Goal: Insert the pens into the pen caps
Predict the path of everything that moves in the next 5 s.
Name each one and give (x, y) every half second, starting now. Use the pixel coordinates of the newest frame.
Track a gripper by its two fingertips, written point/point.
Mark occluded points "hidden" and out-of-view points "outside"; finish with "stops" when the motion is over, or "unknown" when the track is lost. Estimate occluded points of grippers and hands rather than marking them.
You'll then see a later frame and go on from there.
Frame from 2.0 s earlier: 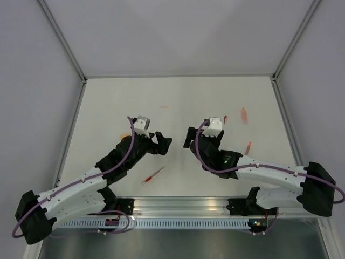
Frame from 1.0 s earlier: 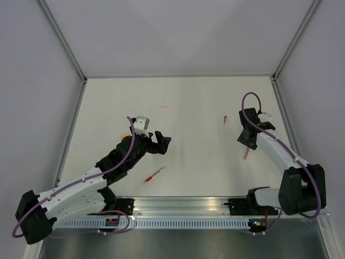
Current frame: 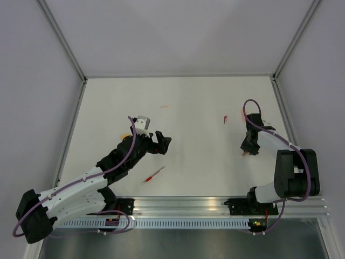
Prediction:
slim orange highlighter pen: (249, 149) (248, 147) (236, 138) (211, 128) (195, 136) (185, 143) (183, 146) (183, 148) (183, 149) stops
robot's left gripper: (154, 134)/(170, 138) (154, 134)/(171, 138) (167, 140)/(181, 147) (184, 147)/(191, 158) (185, 150)/(190, 160) (184, 151)/(186, 158) (184, 152)/(184, 153) (185, 155)/(185, 156) (183, 153)/(184, 158) (183, 152)/(186, 159) (185, 156)/(185, 156)
robot's right gripper: (246, 151)/(250, 153) (248, 150)/(248, 150) (236, 128)/(236, 128) (211, 130)/(211, 130) (193, 140)/(193, 140) (182, 148)/(182, 148) (181, 146)/(181, 146) (181, 136)/(183, 134) (183, 136)/(183, 136) (181, 140)/(181, 140) (179, 141)/(182, 139)

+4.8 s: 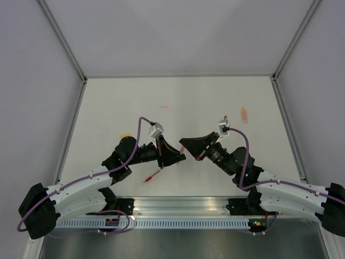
slim orange highlighter pen: (182, 152) (181, 149) (166, 136) (157, 135) (152, 134) (145, 134) (142, 134) stops
robot's left gripper: (185, 155)/(186, 156) (184, 153)/(184, 153) (171, 139)/(171, 139) (165, 138)/(165, 138) (157, 136)/(157, 136) (151, 135)/(151, 135) (148, 135)/(148, 135) stops
robot's right gripper: (181, 139)/(181, 139) (183, 130)/(195, 124) (216, 80)/(232, 84) (219, 106)/(230, 107) (201, 112)/(211, 112) (175, 109)/(184, 106) (166, 103)/(174, 98) (164, 106)/(172, 101) (161, 109)/(169, 104) (160, 110)/(167, 105) (161, 110)/(165, 107)

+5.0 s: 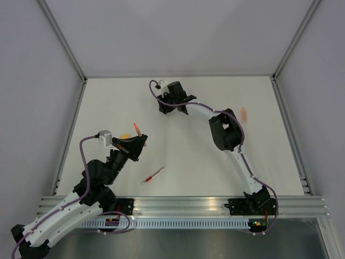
slim orange highlighter pen: (140, 134) (139, 134) (139, 134) (153, 139) (160, 143) (159, 145) (158, 145) stops
translucent pale pink pen cap: hidden hidden hidden (176, 96) (165, 112) (156, 124) (154, 126) (153, 127) (154, 131) (153, 133) (153, 135)
robot's left gripper: (146, 135)/(146, 135) (145, 135)/(145, 135) (144, 135)/(144, 135) (154, 137)/(154, 137) (167, 147)/(167, 147) (165, 147)/(165, 147) stops
robot's right gripper: (161, 110)/(165, 107) (159, 112)/(162, 110) (160, 111)/(160, 111) (175, 110)/(175, 110) (167, 110)/(167, 110) (155, 129)/(155, 129) (155, 127)/(155, 127) (154, 127)/(154, 127) (154, 131)/(154, 131) (155, 135)/(155, 135) (152, 140)/(154, 137)

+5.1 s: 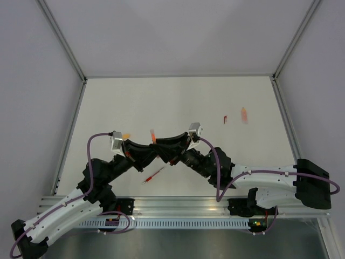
slim orange highlighter pen: (156, 146) (156, 146) (156, 146) (156, 146) (158, 148) (164, 150) (169, 152) (170, 151) (170, 149) (167, 141) (185, 131)
translucent pale pink pen cap: (153, 135) (153, 135) (153, 135) (154, 135) hidden hidden (170, 141) (172, 141) (172, 139) hidden hidden
robot's left gripper: (162, 147)/(162, 147) (162, 147)/(162, 147) (163, 148)/(163, 148) (163, 148)/(163, 148) (164, 150)/(164, 150) (169, 151)/(169, 151) (173, 153)/(173, 153) (174, 152)/(174, 152) (173, 151)/(173, 151) (167, 134)/(170, 137) (162, 132)/(170, 138)
robot's right gripper: (150, 143)/(153, 139) (147, 145)/(155, 134) (145, 136)/(156, 124) (146, 132)/(153, 125) (152, 134)/(152, 134) (161, 136)/(161, 136) (167, 137)/(167, 137) (170, 137)/(170, 137) (170, 135)/(170, 135) (167, 122)/(167, 122) (184, 115)/(184, 115)

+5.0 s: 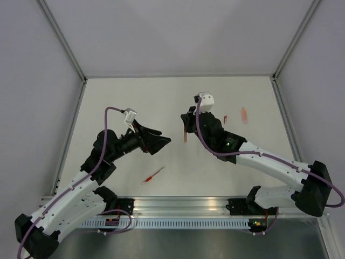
slim orange highlighter pen: (185, 131) (192, 144) stops
robot's left gripper: (162, 132)/(170, 138) (143, 135)/(157, 134) (140, 134)/(154, 133) (140, 135)/(155, 134) (128, 140)/(140, 130) (126, 143)/(130, 127) (127, 147)/(128, 133) (130, 145)/(131, 132) (125, 142)/(124, 128) (125, 142)/(125, 130) (126, 142)/(126, 132)
robot's right gripper: (184, 115)/(184, 115) (191, 133)/(191, 133) (191, 129)/(194, 129) (193, 126)/(198, 125) (193, 139)/(198, 139) (192, 137)/(196, 136) (201, 130)/(206, 129) stops

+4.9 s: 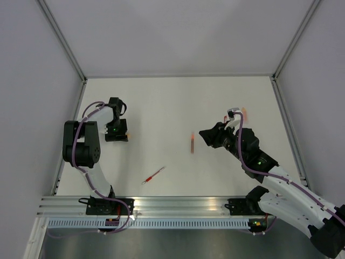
wide yellow-orange cap: (125, 137) (125, 137) (137, 135) (149, 133) (167, 137) (175, 141) (174, 140) (174, 140) (173, 140) (172, 140) (169, 136)
stubby pink-orange highlighter: (244, 115) (244, 115) hidden hidden (244, 115) (244, 115) (244, 115) (244, 114) (233, 110) (202, 116) (188, 145)
robot's left gripper: (126, 142)/(126, 132) (126, 141)/(125, 136) (129, 136)/(129, 133) (141, 131)/(143, 128) (170, 139)/(171, 138) (177, 141)/(177, 141) (176, 141)/(177, 141) (175, 140)/(176, 141) (175, 140)/(176, 141) (174, 141)/(174, 142) (172, 135)/(172, 137)
robot's right gripper: (200, 131)/(205, 131) (200, 132)/(205, 131) (200, 132)/(205, 131) (211, 119)/(222, 120) (243, 106)/(255, 109) (245, 112)/(255, 114) (240, 117)/(250, 118) (244, 118)/(248, 118) (240, 118)/(243, 119) (198, 124)/(201, 124) (188, 150)/(189, 147)

